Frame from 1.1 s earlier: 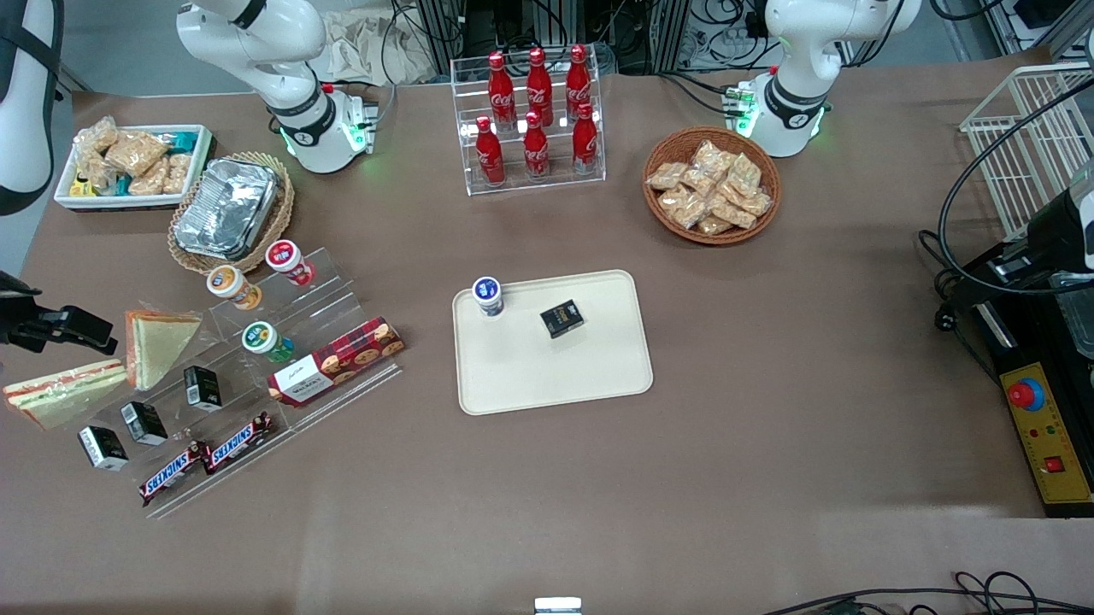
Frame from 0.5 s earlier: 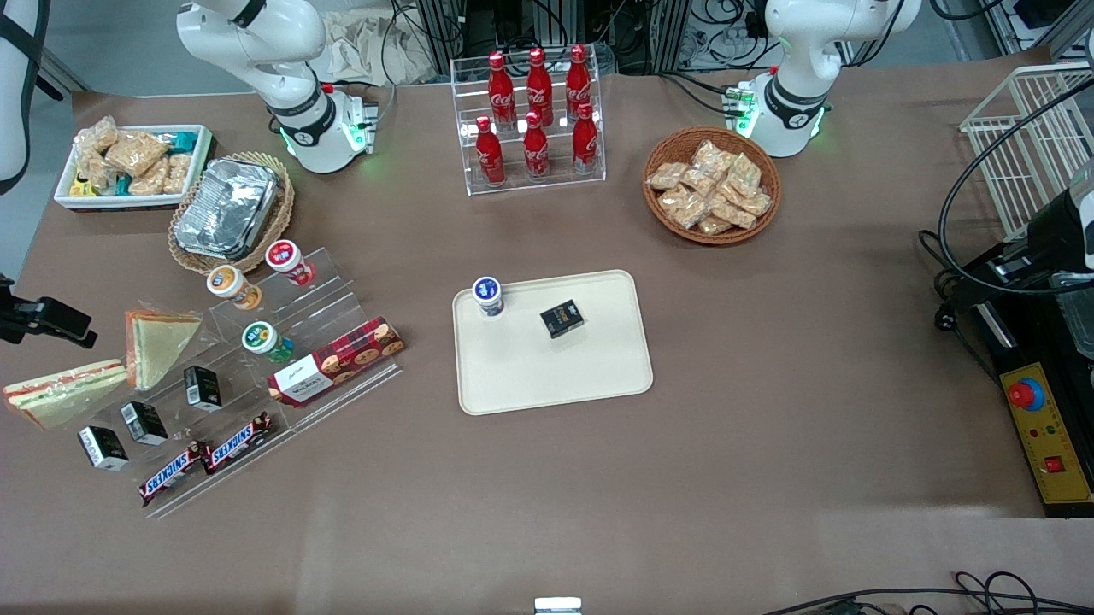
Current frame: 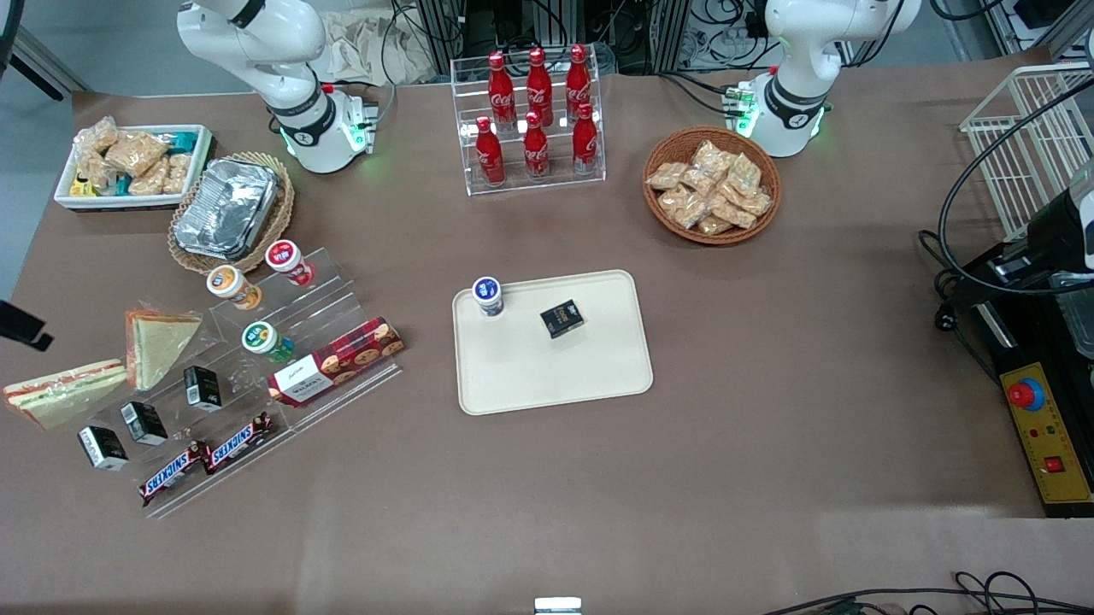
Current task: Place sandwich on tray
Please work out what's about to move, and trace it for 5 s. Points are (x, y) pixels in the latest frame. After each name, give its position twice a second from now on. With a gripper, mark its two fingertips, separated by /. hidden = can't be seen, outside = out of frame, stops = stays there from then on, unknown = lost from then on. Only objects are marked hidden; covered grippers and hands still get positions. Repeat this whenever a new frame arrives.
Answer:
wrapped triangular sandwich: (65, 393) (65, 393) (65, 393) (65, 393) (64, 394) (52, 390) (37, 381) (146, 347) (281, 327) (371, 342) (454, 361)
gripper: outside/(49, 344) outside (14, 366)/(39, 407) (50, 382)/(73, 420) (60, 396)/(71, 416) (42, 405)/(50, 417) (28, 396)/(38, 402) (146, 363)/(160, 365) (290, 338)/(304, 339) (406, 340)/(420, 339) (468, 363)/(479, 358)

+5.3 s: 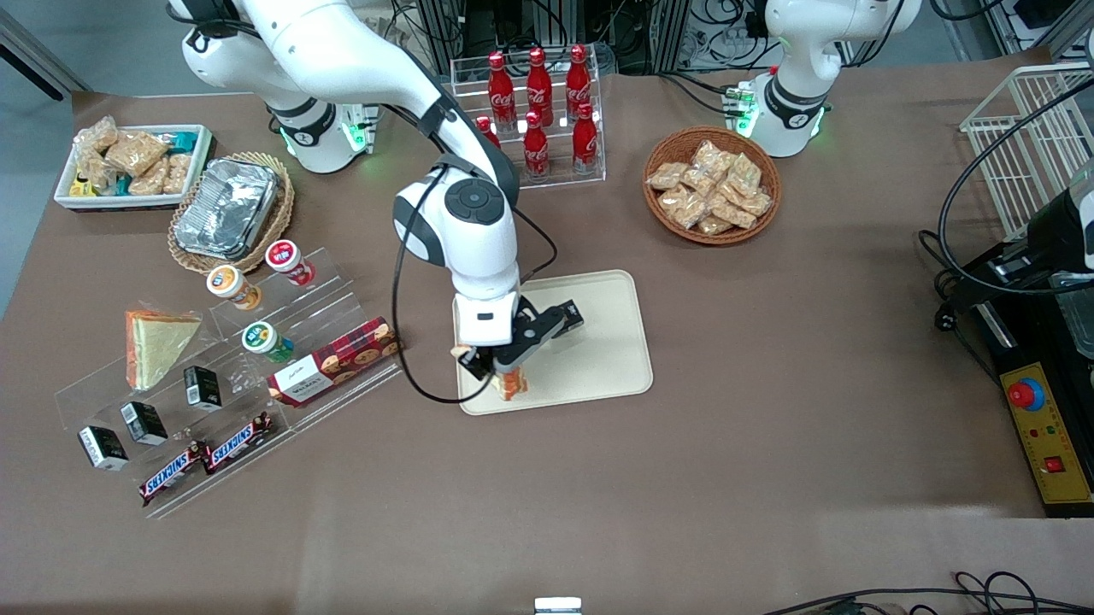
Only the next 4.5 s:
wrapped triangular sandwich: (503, 372) (510, 373) (517, 374) (527, 375) (540, 377) (553, 379) stops
gripper: (496, 375)/(505, 367) (515, 368)/(519, 357) (526, 368)/(528, 357) (541, 376)/(542, 366) (550, 371)/(551, 361) (555, 389)/(557, 357) (551, 396)/(553, 355) (500, 398)/(511, 351) (317, 424)/(352, 379) (167, 387)/(218, 360)

